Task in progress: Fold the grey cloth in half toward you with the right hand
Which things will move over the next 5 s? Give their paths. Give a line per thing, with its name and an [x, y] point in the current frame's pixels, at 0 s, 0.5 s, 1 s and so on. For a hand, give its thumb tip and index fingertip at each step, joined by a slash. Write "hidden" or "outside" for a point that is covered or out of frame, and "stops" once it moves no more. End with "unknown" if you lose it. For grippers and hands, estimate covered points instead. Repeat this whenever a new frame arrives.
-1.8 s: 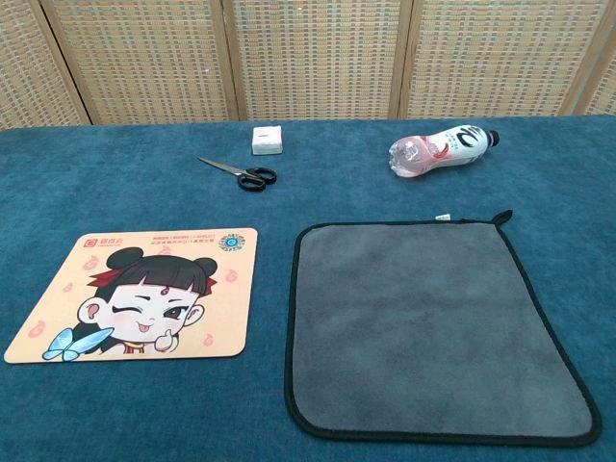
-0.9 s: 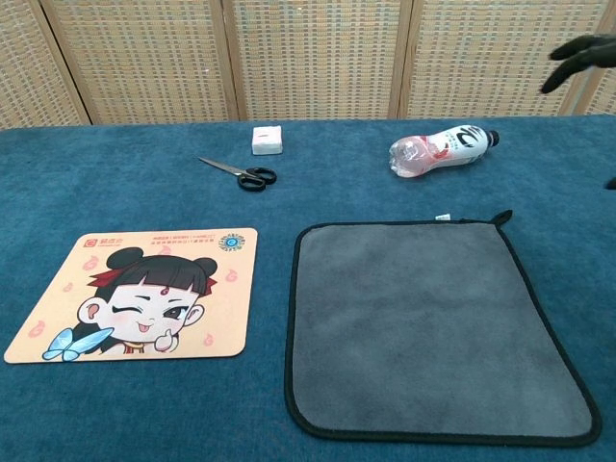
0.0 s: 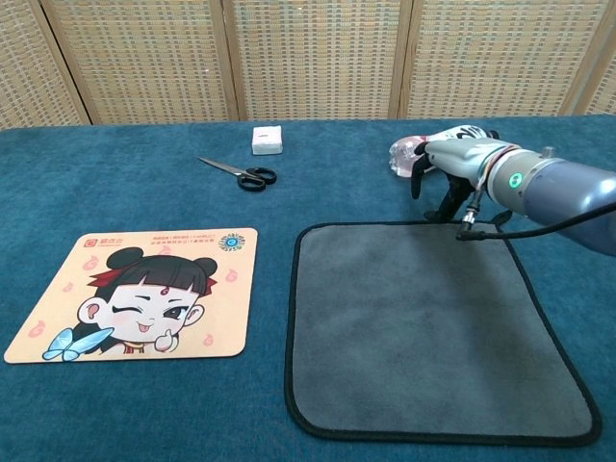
grey and green cloth: [430, 333] [430, 333] [430, 332] [430, 332] [431, 333] [434, 347] [437, 360] [438, 366] [439, 369] stops
right robot hand: [425, 216]/[416, 197] [420, 232]/[411, 215] [420, 233]/[414, 219] [419, 233]/[416, 221] [427, 247]/[423, 234] [449, 285]/[441, 273] [468, 328]/[459, 317] [483, 359]/[475, 348] [488, 383]/[480, 369] [503, 406]/[492, 391] [513, 423]/[458, 362]

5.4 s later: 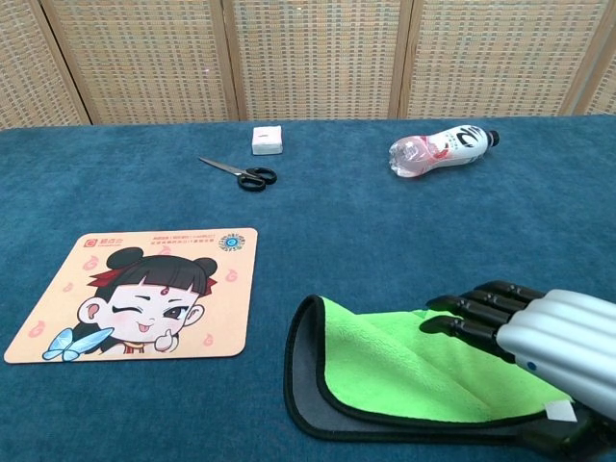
right robot hand: [521, 436]/[421, 328] [452, 426]/[386, 363] [404, 429]/[356, 385] [397, 426]/[354, 385] [394, 434]/[353, 395] [390, 428]/[363, 402] [384, 421]/[373, 412] [376, 436]/[367, 428] [374, 452]/[333, 418] [400, 431]/[309, 342] [443, 355]/[348, 230]

